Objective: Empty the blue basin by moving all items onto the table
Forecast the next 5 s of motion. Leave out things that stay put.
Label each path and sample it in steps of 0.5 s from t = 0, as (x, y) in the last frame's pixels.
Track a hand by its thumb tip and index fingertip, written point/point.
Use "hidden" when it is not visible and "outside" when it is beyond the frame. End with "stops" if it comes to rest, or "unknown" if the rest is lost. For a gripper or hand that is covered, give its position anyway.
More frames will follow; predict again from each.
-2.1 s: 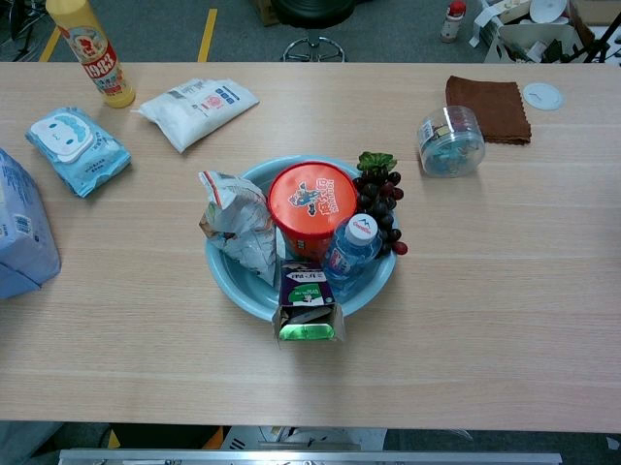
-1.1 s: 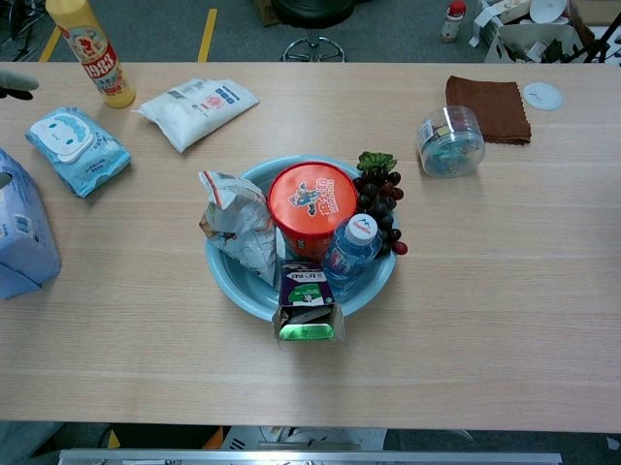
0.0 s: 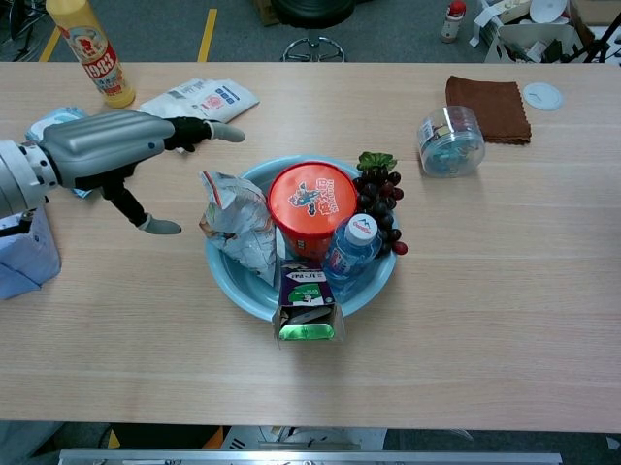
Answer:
silver snack bag: (242, 224) (242, 224) (243, 227) (233, 207) (214, 169) (141, 119) (80, 136) (110, 170) (164, 206) stops
left robot hand: (180, 230)/(244, 138) (201, 238)/(261, 167) (215, 241)/(255, 194) (208, 215)/(233, 175) (188, 174)/(206, 133) (121, 125)/(132, 85) (64, 140)/(70, 91) (56, 152)/(83, 61) (46, 162)/(73, 60) (36, 170)/(61, 64) (30, 174)/(54, 67)
right robot hand: outside outside outside outside outside outside outside outside (520, 172)/(489, 117) (431, 192)/(394, 142) (390, 205)/(353, 160)

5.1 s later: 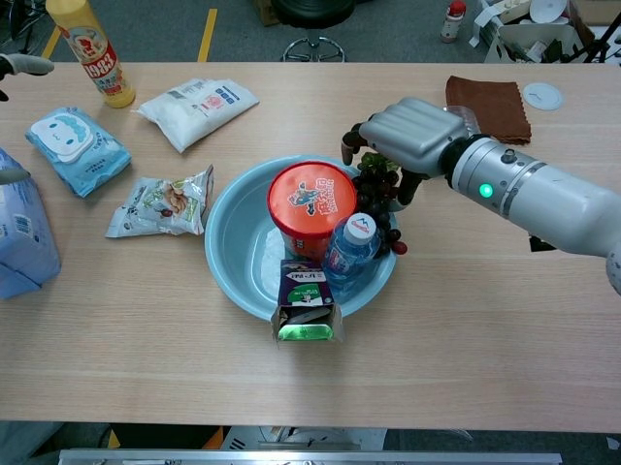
bunch of dark grapes: (377, 203) (374, 204) (368, 207) (371, 207) (374, 207) (373, 206) (370, 201) (382, 153) (435, 80) (511, 85) (551, 135)
left robot hand: (29, 174)/(52, 68) (27, 175)/(51, 70) (29, 176)/(54, 69) (30, 177)/(55, 71) (30, 177)/(55, 71) (28, 175)/(52, 68) (24, 175)/(47, 66) (19, 171)/(40, 60) (19, 167)/(39, 53) (26, 169)/(48, 56) (27, 171)/(50, 59)
right robot hand: (384, 207)/(347, 163) (375, 201)/(358, 176) (369, 189)/(362, 180) (378, 190)/(366, 178) (393, 204)/(368, 176) (391, 207)/(370, 177) (381, 192)/(368, 173) (395, 148)/(385, 125) (453, 79)/(446, 49) (529, 81)/(526, 53) (566, 118)/(552, 74)

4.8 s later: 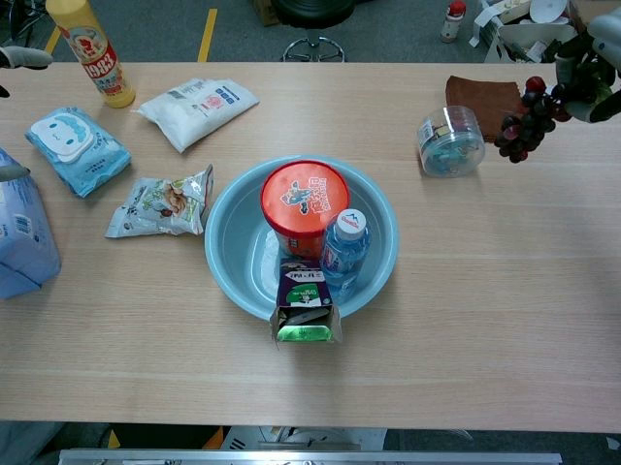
bunch of dark grapes: (546, 110) (558, 172) (556, 181) stops
clear water bottle: (345, 249) (345, 249) (345, 249) (345, 249) (345, 249) (348, 250) (348, 252) (355, 215) (408, 152) (496, 136) (545, 179)
left robot hand: (28, 171)/(51, 60) (27, 171)/(49, 58) (23, 171)/(46, 58) (18, 171)/(39, 57) (14, 171)/(35, 54) (11, 171)/(34, 54) (8, 170)/(28, 51) (11, 167)/(32, 49) (19, 165)/(41, 46) (31, 164)/(53, 46) (34, 165)/(57, 47)
right robot hand: (565, 108)/(564, 82) (567, 133)/(535, 62) (499, 171)/(453, 95) (416, 232)/(355, 166) (380, 260)/(327, 210) (374, 260)/(333, 221) (366, 262)/(333, 227) (375, 219)/(345, 178) (431, 156)/(406, 108) (521, 141)/(500, 94) (568, 181)/(549, 140)

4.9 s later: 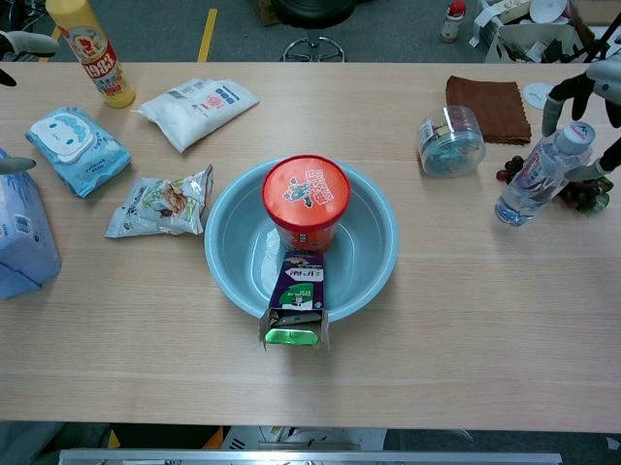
clear water bottle: (544, 174) (549, 199) stops
red lidded snack cup: (306, 203) (306, 203) (306, 203) (306, 203) (306, 203) (306, 203) (306, 203) (302, 205) (293, 210) (293, 210) (288, 191)
left robot hand: (35, 164)/(57, 46) (32, 169)/(55, 52) (33, 169)/(56, 52) (32, 167)/(54, 49) (24, 164)/(45, 44) (2, 158)/(21, 35) (0, 155)/(9, 31) outside outside outside outside
right robot hand: (567, 176)/(547, 135) (572, 201)/(554, 162) (576, 187)/(544, 141) (558, 173)/(514, 115) (481, 189)/(415, 115) (376, 222)/(294, 143) (337, 229)/(260, 160) (331, 228)/(256, 161) (314, 237)/(249, 176) (314, 239)/(250, 177) (310, 219)/(244, 149)

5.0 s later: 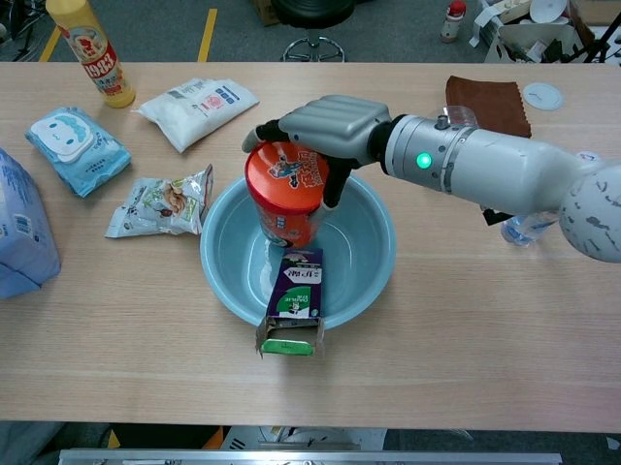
red lidded snack cup: (288, 191) (327, 116) (419, 108) (429, 154) (429, 168) (435, 177) (441, 181) (417, 175) stops
purple and green carton: (294, 303) (294, 287) stops
left robot hand: outside (0, 152)/(17, 30) (9, 154)/(27, 32) (13, 158)/(32, 37) (12, 160)/(33, 40) (13, 161)/(34, 43) (15, 163)/(36, 44) (16, 162)/(37, 42) (13, 158)/(32, 35) (2, 154)/(19, 32) outside
right robot hand: (310, 219)/(244, 149) (346, 149)/(279, 62) (434, 137)/(377, 57) (445, 178)/(393, 109) (447, 192)/(389, 118) (450, 199)/(390, 124) (461, 202)/(401, 129) (459, 201)/(395, 123) (404, 212)/(333, 129) (349, 260)/(273, 212) (338, 283)/(257, 240)

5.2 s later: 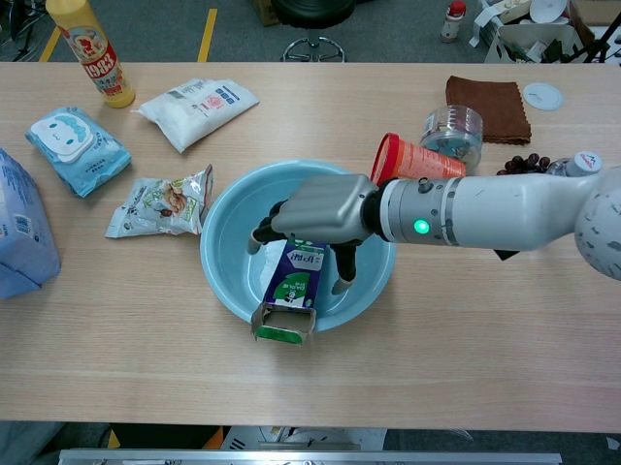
purple and green carton: (294, 285) (294, 285) (291, 286) (279, 278) (283, 229) (351, 159) (442, 176) (468, 214) (430, 249) (427, 297) (427, 297)
left robot hand: outside outside outside outside outside outside (2, 143)/(17, 14) (11, 148)/(28, 21) (10, 147)/(27, 21) (7, 144)/(23, 16) (3, 139)/(17, 10)
right robot hand: (334, 292)/(251, 252) (325, 292)/(246, 259) (319, 294)/(271, 274) (307, 289)/(265, 266) (307, 250)/(266, 212) (373, 193)/(324, 129) (460, 213)/(419, 146) (487, 242)/(443, 190) (479, 214)/(410, 150) (505, 166)/(452, 106) (544, 118)/(510, 71)

